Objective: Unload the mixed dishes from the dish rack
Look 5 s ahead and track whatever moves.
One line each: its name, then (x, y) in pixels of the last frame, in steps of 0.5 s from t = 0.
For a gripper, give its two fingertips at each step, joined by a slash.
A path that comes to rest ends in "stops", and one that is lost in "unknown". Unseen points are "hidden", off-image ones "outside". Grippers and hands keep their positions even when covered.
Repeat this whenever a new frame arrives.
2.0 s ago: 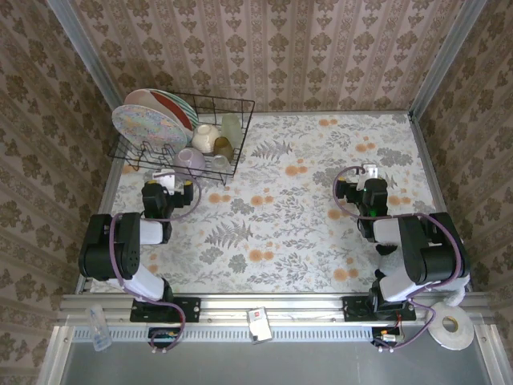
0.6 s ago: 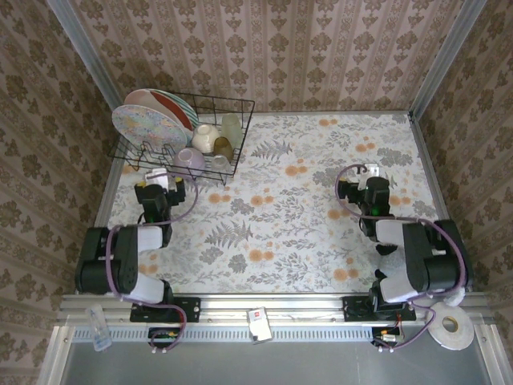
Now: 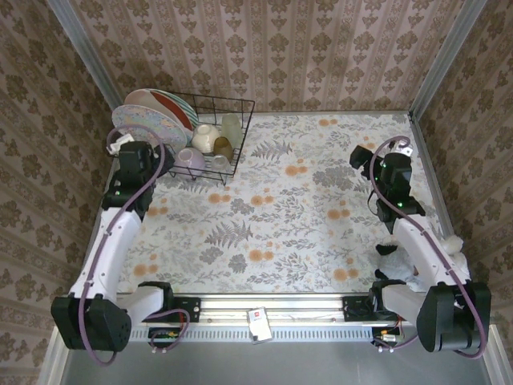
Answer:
black wire dish rack: (187, 139) (187, 139) (187, 139) (187, 139) (196, 141) (211, 146) (255, 153) (290, 161) (311, 171) (320, 175) (320, 175)
multicolored squiggle plate: (149, 129) (149, 129) (149, 129) (149, 129) (157, 129) (169, 128) (215, 127) (264, 129) (288, 137) (300, 140) (300, 140)
pink, red and blue rimmed plate: (159, 117) (159, 117) (159, 117) (159, 117) (168, 117) (184, 118) (234, 121) (282, 128) (308, 138) (319, 144) (319, 144)
green striped plate: (168, 114) (168, 114) (168, 114) (168, 114) (177, 115) (194, 116) (245, 121) (295, 130) (322, 140) (332, 144) (332, 144)
lavender bowl: (189, 162) (189, 162) hidden hidden hidden hidden (245, 176) (267, 181) (281, 188) (288, 192) (288, 192)
cream bowl: (206, 138) (206, 138) (206, 138) (206, 138) (214, 142) (227, 148) (266, 162) (300, 177) (317, 191) (324, 197) (324, 197)
amber glass: (224, 148) (224, 148) (224, 148) (224, 148) (230, 154) (240, 164) (271, 182) (294, 199) (306, 212) (309, 218) (309, 218)
pale green tumbler: (232, 130) (232, 130) (232, 130) (232, 130) (240, 136) (253, 146) (290, 169) (319, 192) (331, 209) (336, 217) (336, 217)
clear glass: (220, 164) (220, 164) (220, 164) (220, 164) (224, 170) (232, 180) (255, 196) (274, 207) (281, 216) stops
robot's left gripper: (133, 169)/(160, 152) (184, 181)/(196, 167) (196, 179)/(202, 167) (201, 172)/(201, 171) (201, 177)/(201, 176) (213, 186)/(213, 185) (235, 194)/(235, 194) (255, 195)/(255, 195) (266, 202)/(267, 202) (267, 204)/(274, 205) (242, 189)/(269, 190)
robot's right gripper: (361, 149)/(387, 162) (344, 160)/(370, 170) (330, 168)/(357, 172) (327, 170)/(353, 173) (325, 171)/(351, 174) (326, 169)/(352, 172) (328, 169)/(356, 172) (330, 166)/(358, 170) (331, 163)/(360, 167) (328, 159)/(356, 162) (303, 139)/(332, 139)

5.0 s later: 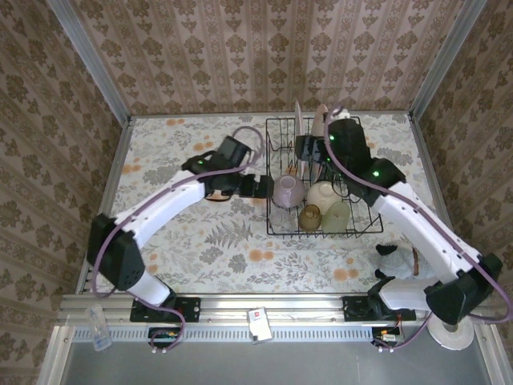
multicolored squiggle plate: (300, 140) (300, 140) (300, 140) (300, 140) (300, 140) (304, 129) (303, 130) (298, 138) (293, 145) (289, 147) (285, 146)
robot's left gripper: (243, 190)/(270, 191) (191, 169)/(218, 170) (197, 164)/(220, 178) (197, 168)/(220, 184) (197, 168)/(220, 185) (198, 168)/(221, 185) (199, 169)/(223, 183) (199, 167)/(222, 174) (219, 161)/(232, 160) (237, 155)/(241, 152) (245, 148)/(246, 146)
robot's right gripper: (303, 139)/(332, 139) (292, 132)/(317, 131) (291, 132)/(312, 131) (299, 134)/(305, 133) (307, 135)/(308, 135) (311, 128)/(313, 128) (319, 118)/(321, 118) (319, 122)/(321, 122) (327, 142)/(328, 142) stops

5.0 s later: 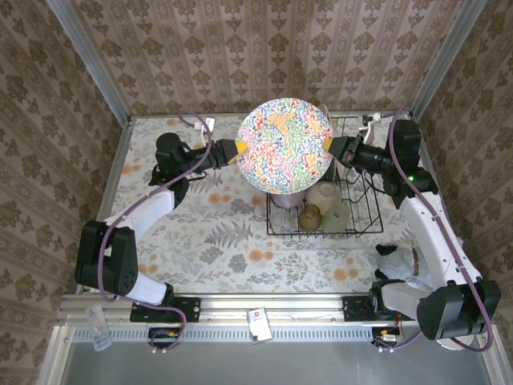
multicolored squiggle plate: (285, 146) (285, 143) (273, 124) (209, 128) (188, 148) (184, 155) stops
robot's left gripper: (246, 148)/(246, 146) (247, 144)/(247, 144) (232, 131)/(232, 131) (176, 140)/(176, 140) (165, 165)/(165, 165) (163, 170)/(163, 170) (161, 166)/(162, 164) (161, 175)/(164, 161) (144, 186)/(152, 161) (121, 171)/(140, 148) (190, 157)/(211, 160)
robot's right gripper: (325, 144)/(325, 145) (324, 141)/(325, 142) (325, 134)/(337, 143) (323, 147)/(338, 152) (312, 156)/(326, 160) (313, 162)/(326, 164) (310, 166)/(322, 168) (307, 166)/(320, 168) (307, 165)/(323, 165) (323, 152)/(346, 156) (308, 154)/(335, 160)

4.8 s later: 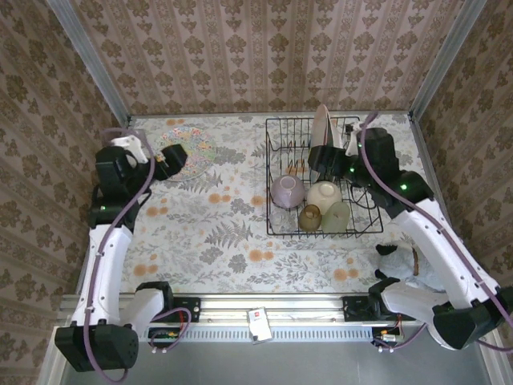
robot's left gripper: (159, 156)/(182, 148) (206, 167)/(225, 176) (204, 164)/(224, 172) stops
robot's right gripper: (313, 153)/(339, 158) (310, 153)/(336, 160) (310, 151)/(334, 159) (305, 142)/(328, 150) (306, 139)/(326, 145) (307, 134)/(326, 139) (309, 141)/(329, 146) (307, 145)/(326, 148) (311, 135)/(324, 137) (317, 128)/(325, 129) (322, 127)/(323, 127)

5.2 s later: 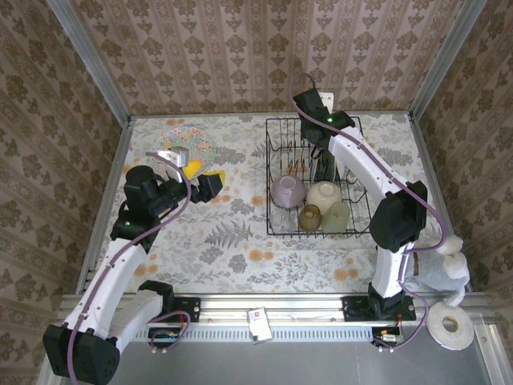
pink, red and blue rimmed plate: (317, 144) (317, 140) (313, 133) (309, 136) (290, 150) (285, 148) (285, 148) (284, 145) (274, 135) (232, 112) (189, 131)
robot's left gripper: (202, 163)/(223, 172) (202, 163)/(223, 172) (202, 163)/(222, 172) (205, 160)/(222, 165) (223, 156)/(231, 154) (240, 151)/(242, 146) (249, 149)/(248, 146) (249, 148)/(249, 147) (247, 144)/(247, 143) (195, 122)/(195, 122) (155, 147)/(155, 146)
robot's right gripper: (321, 127)/(323, 127) (326, 122)/(327, 122) (329, 119)/(330, 119) (337, 124)/(338, 125) (326, 140)/(326, 141) (323, 139)/(324, 140) (323, 140)/(323, 140) (322, 138)/(323, 138) (323, 134)/(329, 145) (327, 151)/(336, 154) (321, 167)/(332, 169)

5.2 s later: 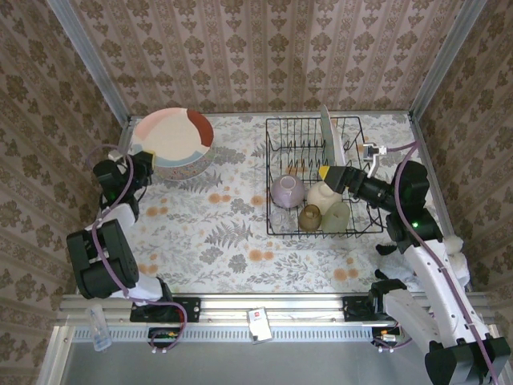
pink, red and blue rimmed plate: (172, 138) (175, 142) (177, 146) (180, 150) (180, 153) stops
robot's left gripper: (153, 153)/(153, 153) (157, 159)/(157, 159) (160, 160)/(160, 160) (161, 161)/(161, 159) (160, 168)/(161, 158) (156, 173)/(161, 156) (154, 175)/(163, 153) (154, 170)/(163, 148) (151, 177)/(161, 155) (146, 162)/(159, 140) (184, 156)/(203, 156)
robot's right gripper: (321, 169)/(332, 171) (322, 179)/(334, 180) (323, 186)/(335, 187) (322, 186)/(335, 187) (320, 186)/(332, 187) (319, 186)/(331, 188) (318, 186)/(331, 188) (318, 186)/(331, 188) (317, 187)/(331, 189) (326, 173)/(346, 176) (322, 150)/(347, 153)

